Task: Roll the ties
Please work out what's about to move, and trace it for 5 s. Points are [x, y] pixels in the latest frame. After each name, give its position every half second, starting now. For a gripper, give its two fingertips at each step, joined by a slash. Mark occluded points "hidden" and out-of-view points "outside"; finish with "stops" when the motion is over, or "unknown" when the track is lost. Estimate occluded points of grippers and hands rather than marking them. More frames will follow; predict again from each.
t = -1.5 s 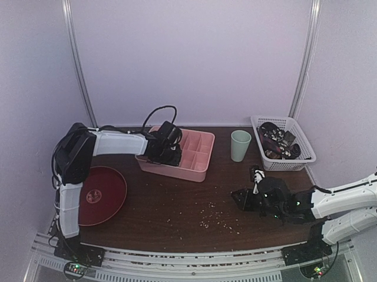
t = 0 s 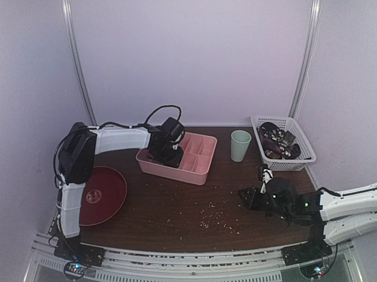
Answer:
left gripper: [174, 165]/[179, 162] [174, 165]/[180, 162] [174, 164]/[180, 160] [175, 162]/[181, 159] [178, 160]/[183, 157] [179, 163]/[185, 160] [180, 161]/[186, 158] [178, 156]/[184, 153] [176, 150]/[181, 148] [174, 145]/[178, 143] [173, 154]/[178, 150]

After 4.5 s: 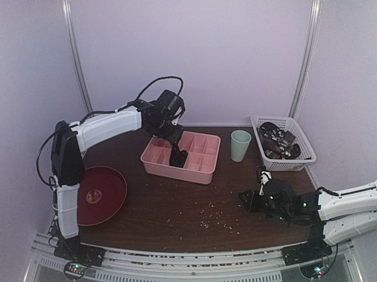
rolled black tie: [178, 156] [178, 157] [178, 157] [178, 157] [178, 158] [178, 158] [178, 158] [178, 156] [178, 155] [180, 152] [181, 149]
left gripper: [174, 145]/[178, 143] [173, 154]/[178, 150] [175, 155]/[180, 152] [177, 156]/[181, 152] [178, 157]/[182, 153] [177, 158]/[181, 154] [176, 155]/[180, 152] [170, 151]/[174, 146] [156, 164]/[160, 156] [147, 165]/[152, 158] [150, 160]/[154, 154]
right gripper: [239, 197]/[239, 193] [239, 197]/[238, 193] [239, 197]/[239, 193] [239, 197]/[238, 194] [239, 198]/[238, 194] [237, 199]/[237, 195] [237, 198]/[237, 195] [229, 193]/[229, 189] [207, 183]/[208, 179] [196, 172]/[198, 169] [209, 160]/[211, 156]

